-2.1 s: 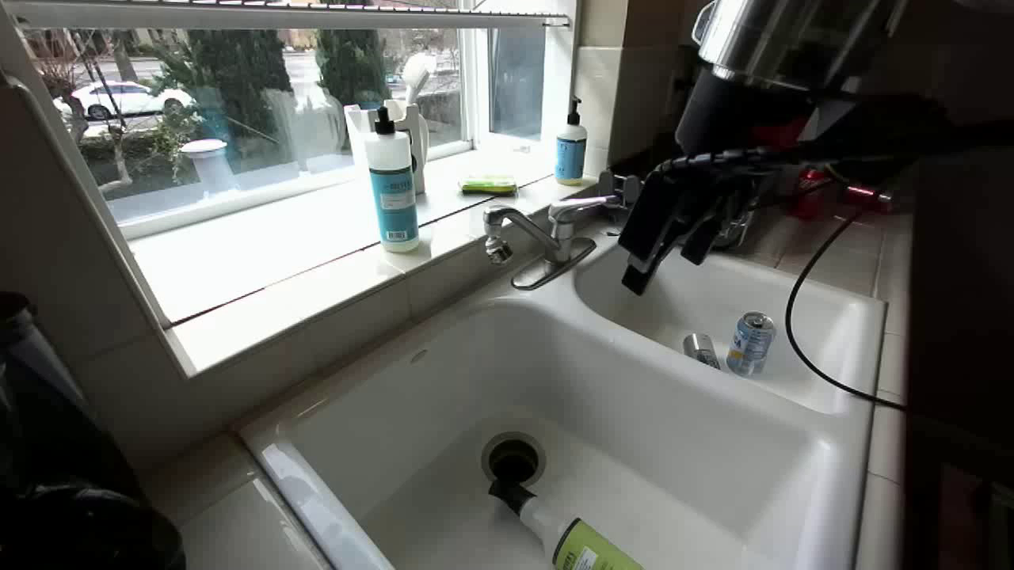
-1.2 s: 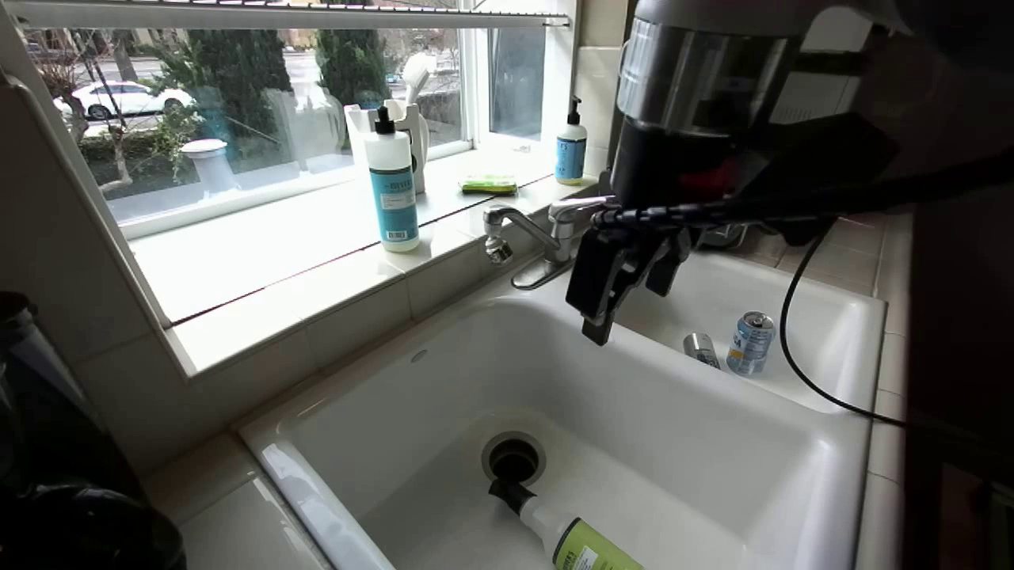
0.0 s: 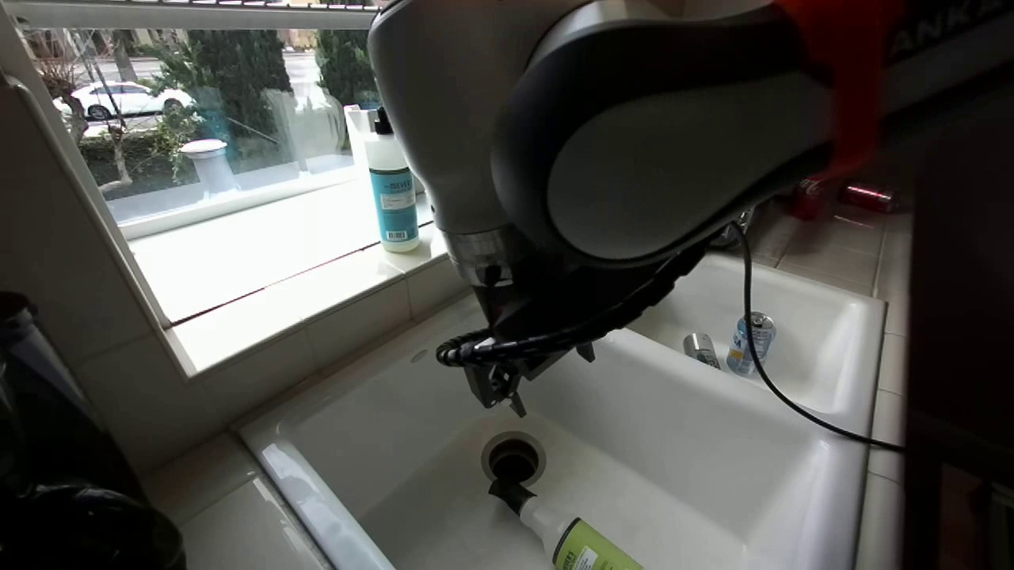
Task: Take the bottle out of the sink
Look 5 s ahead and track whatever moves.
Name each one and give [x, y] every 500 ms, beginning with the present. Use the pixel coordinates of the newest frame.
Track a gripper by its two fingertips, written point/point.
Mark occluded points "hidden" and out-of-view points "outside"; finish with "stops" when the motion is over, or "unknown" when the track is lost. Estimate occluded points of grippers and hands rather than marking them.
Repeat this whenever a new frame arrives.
spray bottle with green label: [575, 541] [575, 541] [575, 541] [575, 541] [575, 541] [575, 541] [575, 541] [572, 540] [562, 537] [518, 522] [476, 493]
gripper: [584, 354]/[522, 403] [557, 392]/[498, 433] [519, 420]/[467, 461] [526, 444]/[487, 492] [535, 450]/[503, 502] [533, 462]/[502, 512] [538, 475]/[508, 523] [522, 483]/[502, 513] [504, 488]/[491, 505] [464, 468]/[449, 483] [439, 419]/[423, 432]

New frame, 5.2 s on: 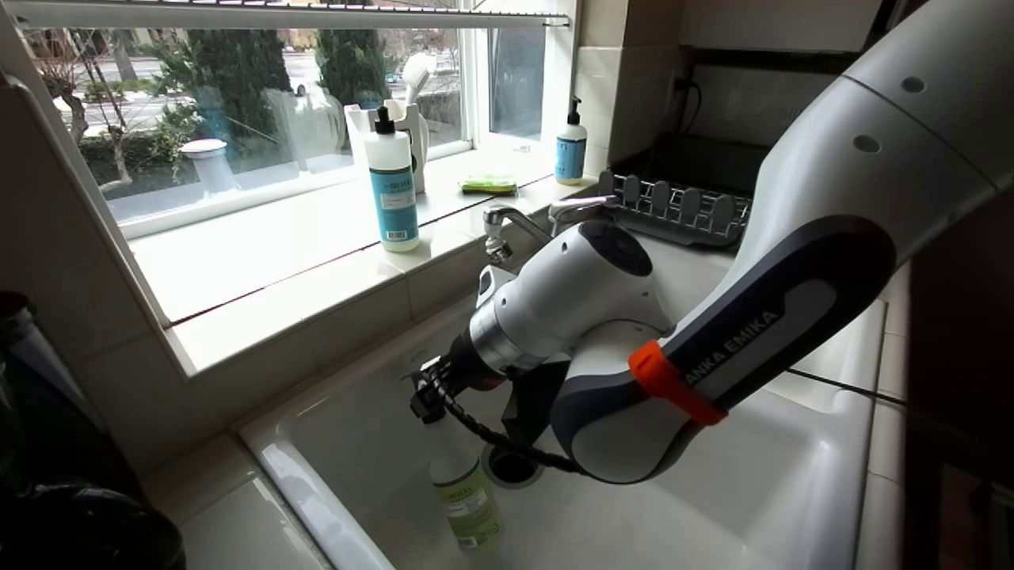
spray bottle with green label: [459, 481] [427, 445] [392, 390] [373, 368] [333, 285] [293, 212] [283, 205] [297, 215] [304, 217] stops
gripper: [433, 401]/[416, 413] [404, 361]/[386, 375] [368, 283]/[346, 297] [357, 277]/[335, 293] [315, 176]/[288, 186] [272, 75]/[241, 81] [259, 100]/[231, 110] [273, 116]/[249, 127] [280, 123]/[252, 135] [313, 97]/[252, 120] [335, 60]/[272, 79]

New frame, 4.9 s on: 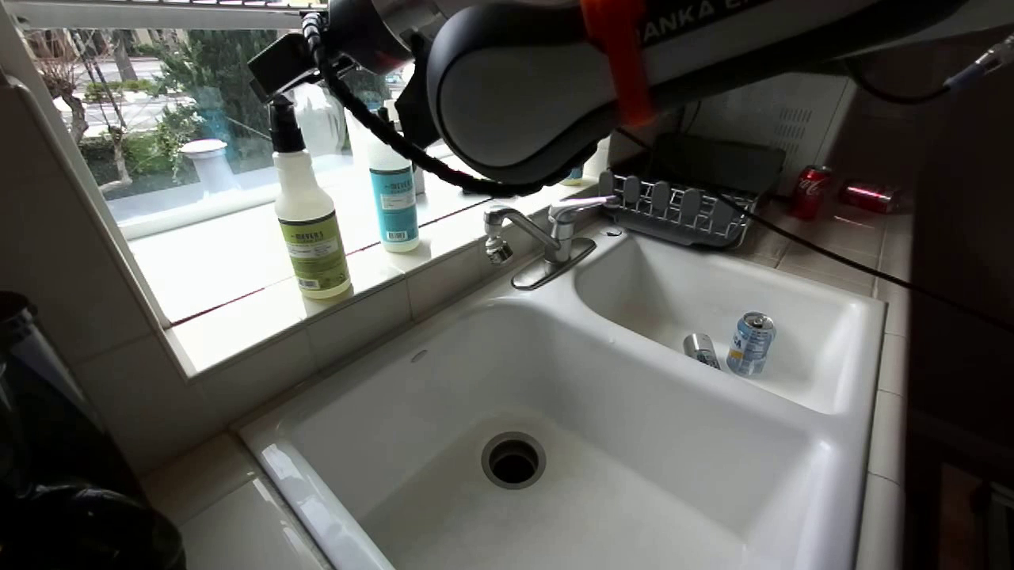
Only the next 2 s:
gripper: [326, 70]/[262, 91] [382, 53]/[329, 77] [481, 86]/[453, 115] [566, 115]/[562, 146] [604, 160]/[617, 200]

